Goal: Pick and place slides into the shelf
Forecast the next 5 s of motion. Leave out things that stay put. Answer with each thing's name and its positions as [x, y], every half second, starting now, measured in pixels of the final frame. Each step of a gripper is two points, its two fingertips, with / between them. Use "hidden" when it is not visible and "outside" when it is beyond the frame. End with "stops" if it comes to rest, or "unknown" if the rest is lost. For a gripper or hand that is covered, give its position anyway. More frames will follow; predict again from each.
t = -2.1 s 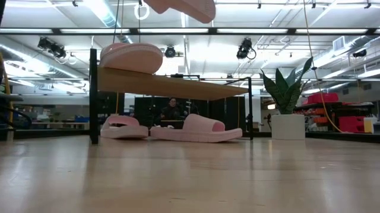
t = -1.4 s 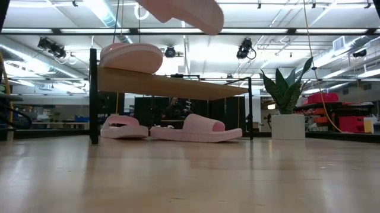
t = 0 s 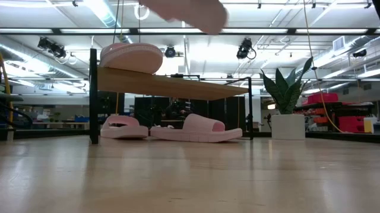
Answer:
pink slide sandal: [181, 6] [178, 2] [156, 8] [161, 8] [173, 6] [185, 4] [186, 4] [184, 7] [179, 5] [178, 7] [176, 8]

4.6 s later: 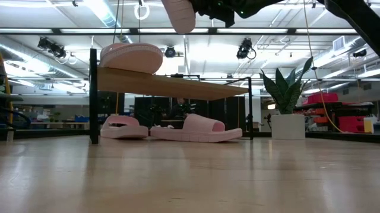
pink slide sandal: [178, 7] [175, 8] [171, 10] [163, 14] [146, 25] [154, 35] [157, 39] [159, 41] [165, 46] [172, 53] [171, 57]
robot's left gripper: outside outside outside outside outside [162, 11]/[163, 10] [167, 15]/[168, 15] [169, 19]/[170, 19] [177, 27]/[179, 26] [188, 42]/[191, 42] [183, 48]/[186, 48]
robot's right gripper: outside outside outside outside/[174, 6] outside/[193, 3] outside outside outside outside stops

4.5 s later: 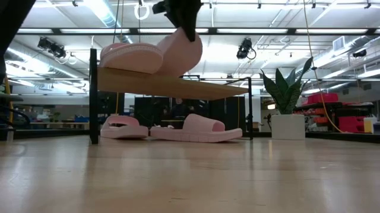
pink slide sandal: [172, 53] [171, 57] [171, 61] [170, 63] [170, 65] stops
robot's left gripper: [188, 42]/[191, 42] [183, 48]/[186, 48] [182, 60]/[187, 60] [179, 61]/[187, 61] [176, 62]/[187, 60] [231, 20]/[247, 3] outside outside outside outside outside
robot's right gripper: outside outside outside outside outside outside outside [296, 14]/[296, 16] [294, 14]/[294, 15] [286, 43]/[286, 43] [276, 57]/[276, 57]

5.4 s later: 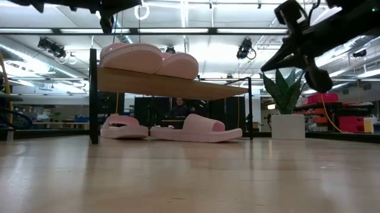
robot's left gripper: [139, 2]/[139, 1] [123, 2]/[123, 2] outside stops
robot's right gripper: [261, 69]/[261, 69] [250, 79]/[250, 79] [246, 94]/[252, 104] [232, 102]/[246, 121] [233, 118]/[248, 135] [240, 128]/[255, 143] [240, 130]/[256, 144] [239, 129]/[254, 143] [232, 123]/[245, 137] stops

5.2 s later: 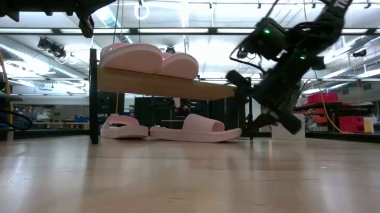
pink slide sandal: [197, 130] [199, 129] [220, 126] [289, 99] [277, 43] [247, 38] [235, 41] [233, 39] [228, 28] [215, 16] [187, 6]
robot's left gripper: outside outside outside outside outside outside outside outside [115, 1]/outside [116, 1]/outside outside
robot's right gripper: [228, 123]/[241, 136] [211, 138]/[220, 147] [259, 122]/[262, 123] [331, 69]/[335, 71] [316, 18]/[316, 20] [269, 9]/[269, 10] [250, 15]/[250, 15] [248, 8]/[247, 8] outside outside outside

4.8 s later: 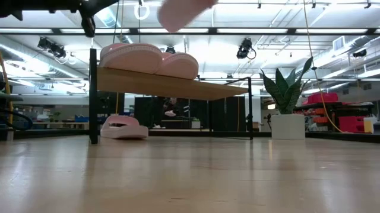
pink slide sandal: [189, 5] [184, 6] [179, 5] [175, 4] [171, 2] [171, 1] [172, 2] [174, 9] [170, 9] [174, 4] [179, 6]
robot's left gripper: outside outside [163, 4]/outside [165, 5]/outside [167, 5]/outside [167, 4]/outside [171, 0]/outside [176, 15]/[178, 10] [175, 11]/[175, 5] outside [188, 7]/[188, 1]

